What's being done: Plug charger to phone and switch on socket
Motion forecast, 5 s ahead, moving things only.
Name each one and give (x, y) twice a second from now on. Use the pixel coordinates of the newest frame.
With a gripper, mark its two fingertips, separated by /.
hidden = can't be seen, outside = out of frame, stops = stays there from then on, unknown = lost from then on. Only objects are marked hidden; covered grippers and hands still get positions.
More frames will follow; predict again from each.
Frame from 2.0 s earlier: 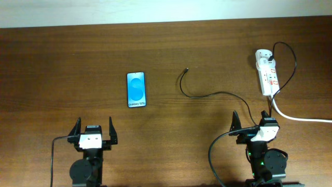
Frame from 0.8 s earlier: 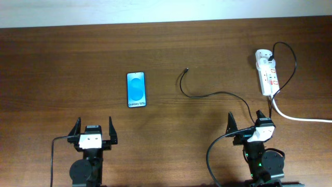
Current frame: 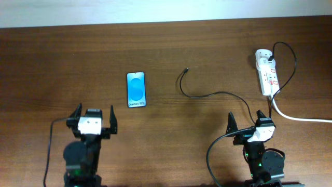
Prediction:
blue-screen Galaxy phone: (136, 89) (136, 89) (136, 89) (136, 89) (137, 83) (141, 61) (150, 64) (159, 66) (168, 61) (166, 75) (174, 80)
robot's left gripper: (82, 108)/(111, 109) (100, 71)/(124, 75) (122, 68)/(142, 69) (127, 93)/(149, 93) (128, 93)/(146, 92) (132, 65)/(151, 63) (143, 66)/(160, 62) (158, 76)/(172, 62) (167, 68)/(174, 47) (164, 85)/(176, 70) (177, 93)/(190, 78)
robot's right gripper: (231, 112)/(258, 111) (231, 112)/(258, 111) (231, 112)/(258, 111) (231, 112)/(258, 111) (231, 112)/(258, 111) (231, 112)/(258, 111) (227, 114)/(252, 113) (216, 113)/(238, 114) (203, 115)/(221, 119) (201, 87)/(208, 96) (188, 87)/(193, 94)

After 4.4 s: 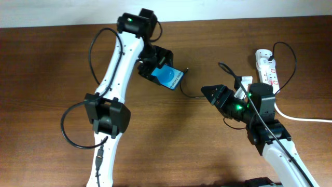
blue-screen Galaxy phone: (164, 74) (172, 79) (180, 84) (186, 87) (189, 87) (201, 86) (226, 89) (221, 53) (202, 47) (194, 40) (195, 36)
robot's left gripper: (160, 83)/(171, 68) (176, 92)/(189, 78) (180, 94)/(193, 80) (180, 94)/(193, 80) (178, 96)/(195, 78) (168, 77)/(187, 60) (155, 63)/(171, 51) (162, 59)/(175, 46) (171, 48)/(177, 34) (186, 38)/(190, 32) (191, 30)/(194, 25)
robot's right gripper: (203, 89)/(211, 98) (188, 87)/(193, 94) (188, 87)/(191, 90) (190, 88)/(190, 88) (190, 87)/(190, 87) (205, 85)/(206, 85) (235, 105)/(235, 105) (238, 58)/(238, 58) (204, 55)/(204, 55) (195, 46)/(195, 47) (197, 43)/(197, 43)

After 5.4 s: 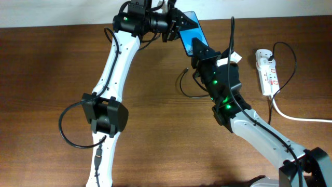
blue-screen Galaxy phone: (193, 34) (193, 34) (154, 44) (131, 57) (129, 59) (129, 58) (130, 58) (130, 58) (135, 52) (145, 46) (157, 42)
black charger cable: (245, 96) (245, 96) (245, 96) (245, 96) (245, 96) (245, 96) (245, 96) (246, 95) (253, 93) (251, 93) (241, 94)
robot's left gripper: (196, 29)/(197, 26) (197, 28)/(197, 27) (157, 35)/(157, 34) (133, 55)/(134, 55) (135, 53)/(135, 53) (134, 52)/(135, 52) (134, 53)/(135, 53) (134, 53)/(135, 53) (141, 46)/(141, 46) (163, 40)/(164, 39) (165, 31)/(165, 31)
robot's right gripper: (194, 41)/(194, 41) (190, 40)/(188, 48) (178, 50)/(183, 68) (172, 90)/(187, 98) (179, 66)/(194, 74) (180, 76)/(190, 82) (180, 70)/(187, 74) (182, 75)/(182, 75) (196, 59)/(196, 59) (204, 101)/(204, 101) (168, 95)/(168, 95)

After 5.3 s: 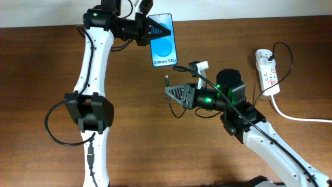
blue-screen Galaxy phone: (163, 40) (166, 43) (168, 45) (171, 47) (171, 46) (170, 46) (170, 48) (169, 50) (169, 53) (165, 68) (161, 83)
black charger cable: (236, 94) (236, 93) (236, 93) (236, 93) (237, 93) (237, 93) (237, 93) (237, 93) (237, 94) (235, 98) (233, 101)
robot's left gripper: (170, 33)/(170, 32) (173, 36)/(173, 36) (173, 37)/(173, 37) (178, 40)/(178, 39) (177, 40)/(177, 39) (177, 39)/(177, 39) (177, 40)/(177, 40) (179, 41)/(179, 41) (182, 43)/(182, 43) (169, 71)/(169, 71) (166, 80)/(166, 80)
robot's right gripper: (166, 90)/(166, 90) (169, 85)/(169, 85) (169, 86)/(169, 86) (169, 86)/(169, 86) (171, 85)/(171, 85) (174, 83)/(174, 83) (173, 83)/(173, 83) (173, 83)/(173, 83) (177, 78)/(181, 78) (177, 84)/(185, 86) (177, 86)/(187, 88)

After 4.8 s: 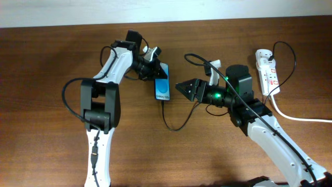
robot's left gripper: (166, 78)/(167, 77) (162, 81)/(169, 78) (152, 81)/(166, 78) (139, 80)/(155, 77) (115, 39)/(140, 37) stops
robot's right gripper: (177, 86)/(187, 88) (178, 86)/(187, 88) (178, 86)/(187, 88) (182, 89)/(192, 91) (307, 62)/(323, 76) (311, 62)/(320, 76) (274, 68)/(286, 79) (273, 70)/(286, 81) (276, 70)/(290, 81) (276, 71)/(290, 81) (273, 69)/(287, 78)

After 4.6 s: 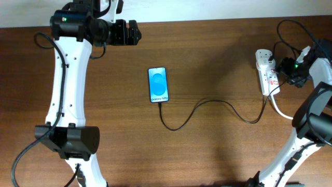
robot's left gripper: (115, 39)/(140, 37) (115, 39)/(140, 37) (115, 39)/(140, 37) (115, 39)/(140, 37) (115, 39)/(140, 37) (115, 39)/(140, 37) (115, 39)/(140, 37) (115, 40)/(140, 38) (104, 63)/(131, 72) (96, 117)/(123, 122) (92, 117)/(120, 121)
robot's right gripper: (274, 70)/(288, 79) (273, 69)/(287, 78) (273, 71)/(287, 81) (322, 39)/outside (267, 69)/(301, 70) (250, 93)/(287, 85) (228, 115)/(255, 109) stops

